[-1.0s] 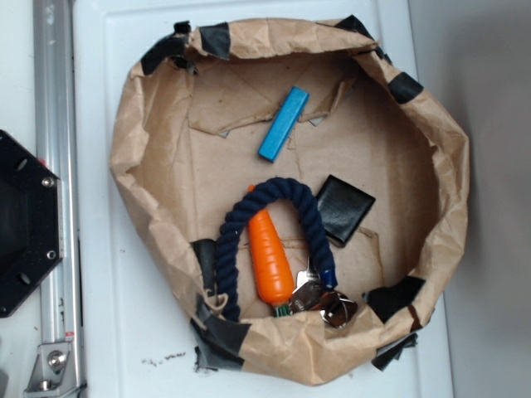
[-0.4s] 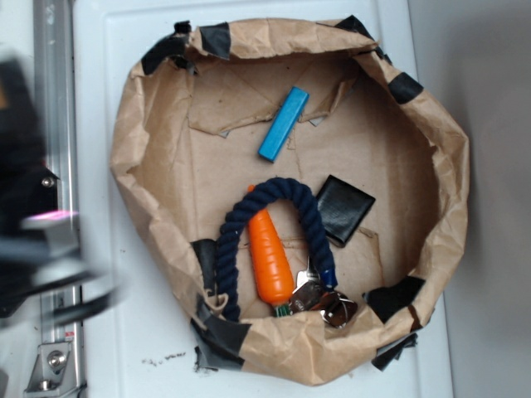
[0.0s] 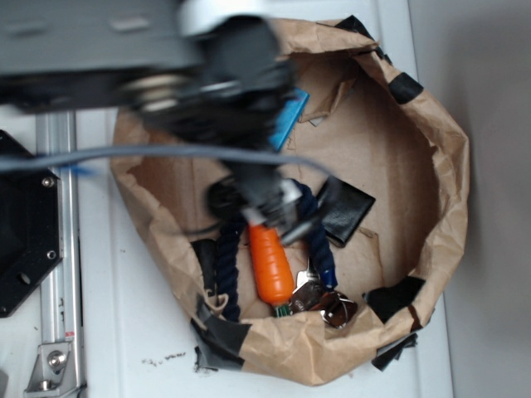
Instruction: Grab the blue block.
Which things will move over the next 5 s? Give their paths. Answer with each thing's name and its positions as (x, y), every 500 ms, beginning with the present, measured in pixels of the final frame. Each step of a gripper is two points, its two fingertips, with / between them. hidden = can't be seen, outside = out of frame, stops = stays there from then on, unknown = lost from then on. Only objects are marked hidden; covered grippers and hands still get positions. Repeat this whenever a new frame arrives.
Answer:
blue block: (284, 124) (284, 124) (291, 129) (305, 138) (319, 148) (319, 147) (314, 147) (310, 142) (307, 154) (296, 150) (278, 132)
black box: (342, 210) (342, 210) (344, 213) (343, 204) (341, 194) (341, 195) (342, 197) (343, 194) (322, 209) (310, 215) (309, 212)
navy rope: (272, 238) (272, 238) (271, 238) (265, 236) (259, 235) (259, 235) (259, 235) (260, 235) (251, 236) (243, 236) (240, 236)
orange toy carrot: (270, 257) (270, 257) (274, 257) (272, 256) (270, 255) (270, 255) (270, 255) (273, 253) (264, 256) (257, 258) (256, 259)
robot's right gripper: (214, 121)/(267, 204) (264, 116)/(317, 175) (288, 116)/(328, 168) (303, 126)/(325, 156) (295, 129)/(307, 147) (284, 113)/(308, 140) (273, 93)/(321, 144) (315, 107)/(367, 154) (321, 142)/(354, 184) (314, 150)/(331, 188) (304, 130)/(320, 173)

